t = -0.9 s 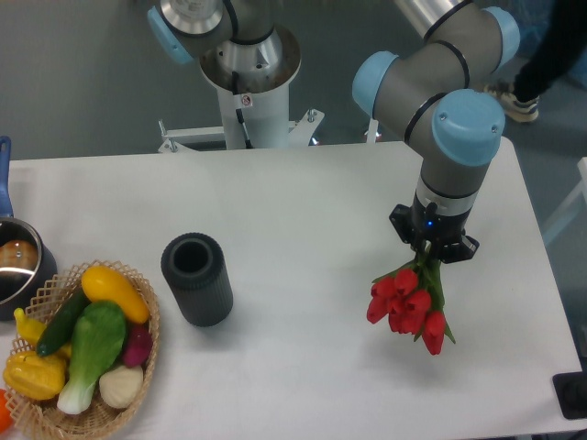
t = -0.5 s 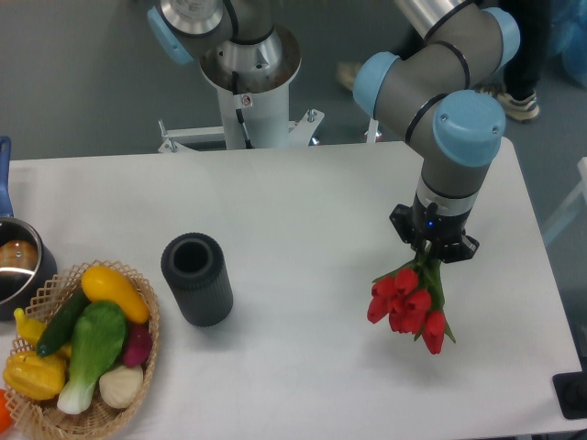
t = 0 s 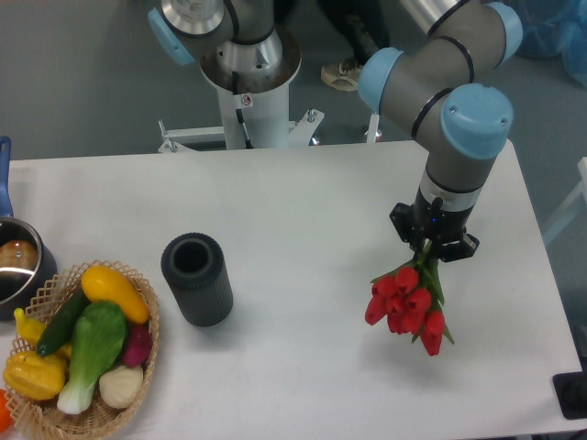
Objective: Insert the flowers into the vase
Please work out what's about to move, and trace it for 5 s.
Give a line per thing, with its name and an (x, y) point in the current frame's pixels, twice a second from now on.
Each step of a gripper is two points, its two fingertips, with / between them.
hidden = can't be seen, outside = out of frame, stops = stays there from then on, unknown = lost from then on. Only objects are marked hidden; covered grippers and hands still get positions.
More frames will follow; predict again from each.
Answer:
bouquet of red tulips: (411, 299) (382, 331) (390, 329) (329, 319) (272, 295) (237, 246) (212, 207) (197, 188) (195, 196) (194, 208) (196, 224)
gripper: (425, 257)/(425, 257) (387, 297)/(387, 297) (389, 290)/(389, 290) (330, 296)/(330, 296) (278, 275)/(278, 275) (250, 245)/(250, 245) (220, 205)/(220, 205) (209, 189)/(209, 189) (208, 200)/(208, 200) (203, 207)/(203, 207) (208, 220)/(208, 220)

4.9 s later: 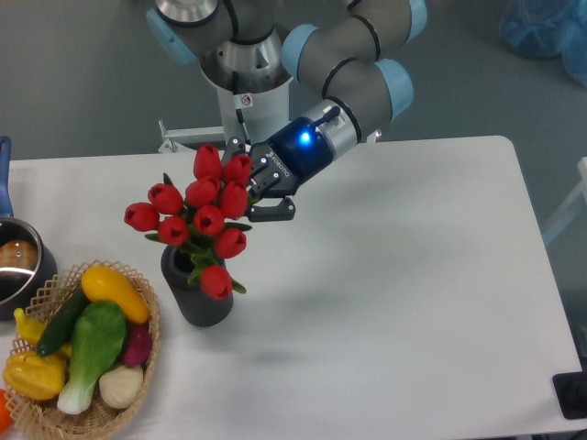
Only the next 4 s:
bouquet of red tulips: (195, 222) (204, 240) (205, 250) (193, 254) (207, 257) (213, 243) (216, 237) stops
dark grey ribbed vase: (197, 280) (197, 280) (200, 278) (216, 271) (227, 273) (229, 270) stops
gripper: (207, 220)/(207, 220) (212, 231)/(212, 231) (216, 244)/(214, 242) (222, 258)/(209, 242) (236, 265)/(214, 240) (272, 267)/(233, 226) (309, 263)/(265, 225) (395, 253)/(343, 223) (489, 245)/(432, 225)

